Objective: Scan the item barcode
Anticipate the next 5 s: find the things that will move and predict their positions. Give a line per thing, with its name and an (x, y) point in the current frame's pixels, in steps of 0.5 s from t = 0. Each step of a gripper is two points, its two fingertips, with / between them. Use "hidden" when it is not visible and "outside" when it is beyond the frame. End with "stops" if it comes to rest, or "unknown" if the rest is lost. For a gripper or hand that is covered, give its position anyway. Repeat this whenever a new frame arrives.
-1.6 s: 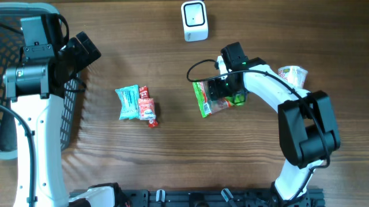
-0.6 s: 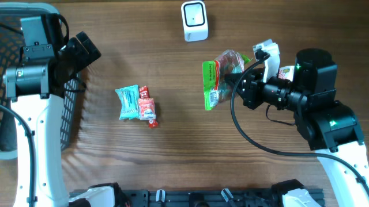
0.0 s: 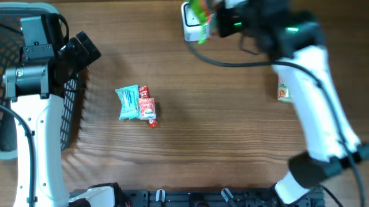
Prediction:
green and clear candy bag: (206, 13) (204, 8) (202, 4) (205, 5) (215, 14) (225, 24) (254, 73) (263, 99) stops
right gripper: (211, 14)/(212, 18) (205, 9)/(206, 12) (199, 4)/(201, 6) (199, 5)/(203, 6) (210, 14)/(213, 16) (221, 24)/(224, 26) (249, 69)/(253, 71) (238, 76)/(241, 89) (164, 82)/(168, 97) (148, 91)/(151, 102) (151, 94)/(153, 102)

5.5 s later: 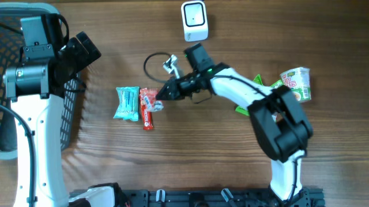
small pink tissue pack: (152, 100) (211, 85) (215, 90) (215, 91) (214, 89) (255, 45) hidden hidden hidden hidden (285, 105)
right gripper: (156, 95)/(157, 99) (216, 83)/(217, 86) (221, 87)/(221, 90) (220, 88)/(221, 91) (219, 85)/(220, 88) (261, 42)/(262, 46) outside outside outside (271, 86)/(274, 90) (261, 89)/(263, 96)

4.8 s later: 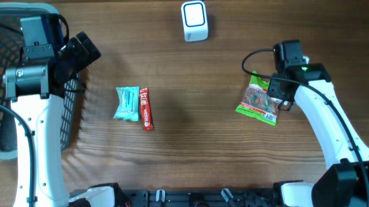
red Nescafe stick sachet: (146, 109) (146, 109) (146, 109) (146, 109) (152, 106) (165, 84) (205, 87) (189, 106) (168, 111) (166, 110) (164, 110)
right gripper: (279, 99)/(283, 102) (234, 74)/(233, 87) (138, 125)/(150, 116) (140, 125)/(152, 118) (154, 120)/(158, 118) (178, 92)/(179, 95) (213, 97)/(214, 100) (196, 115)/(197, 118) (171, 121)/(175, 122) (166, 120)/(174, 115) (164, 119)/(172, 114)

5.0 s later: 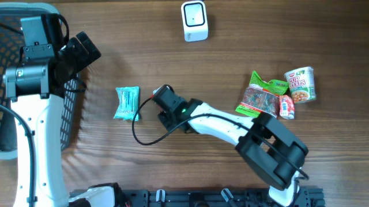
red Nescafe stick sachet: (164, 110) (173, 108) (176, 107) (176, 110) (174, 113) hidden (184, 70) (190, 68) (197, 66) (231, 40) (196, 43)
right gripper: (164, 119)/(172, 114) (173, 111)/(176, 113) (176, 109)/(178, 113) (179, 107)/(182, 113) (178, 116)/(180, 123) (188, 108)/(191, 106) (198, 77)/(201, 79) (205, 74)/(209, 75) (212, 70)/(216, 71) (244, 46)/(247, 48) (209, 46)/(212, 48)

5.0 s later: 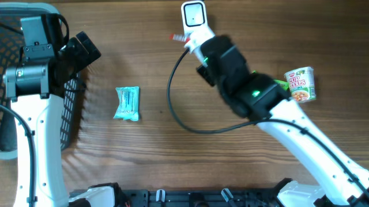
red Nescafe stick sachet: (196, 43) (182, 13) (188, 18) (208, 31) (253, 67) (282, 107) (281, 108) stops
teal wipes packet: (127, 103) (127, 103) (127, 103) (127, 103) (127, 103) (127, 104) (126, 104) (129, 104) (143, 105) (173, 106) (179, 107)
right gripper: (209, 46)/(212, 48) (182, 16)/(183, 20) (189, 28)/(190, 31) (210, 43)/(211, 46) (250, 75)/(254, 77) (245, 104)/(253, 107) (179, 102)/(186, 111) (128, 102)/(134, 113) (139, 105)/(144, 111) (167, 101)/(171, 110) (174, 101)/(179, 114)

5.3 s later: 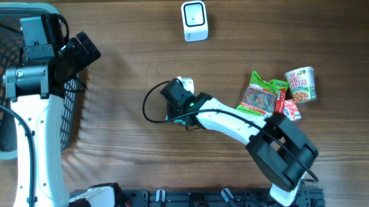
teal wipes packet: (179, 107) (181, 89) (180, 101) (180, 110) (183, 109) (181, 109) (181, 108) (191, 101) (194, 99) (194, 98) (189, 98)
right gripper: (172, 109)/(179, 117) (176, 89)/(177, 93) (180, 92)/(182, 102) (181, 95)/(185, 110) (175, 101)/(179, 114) (176, 108)/(181, 118) (180, 111)/(185, 120) (192, 105)/(194, 111) (195, 102)/(197, 107) (195, 101)/(196, 105) (191, 98)/(193, 102)

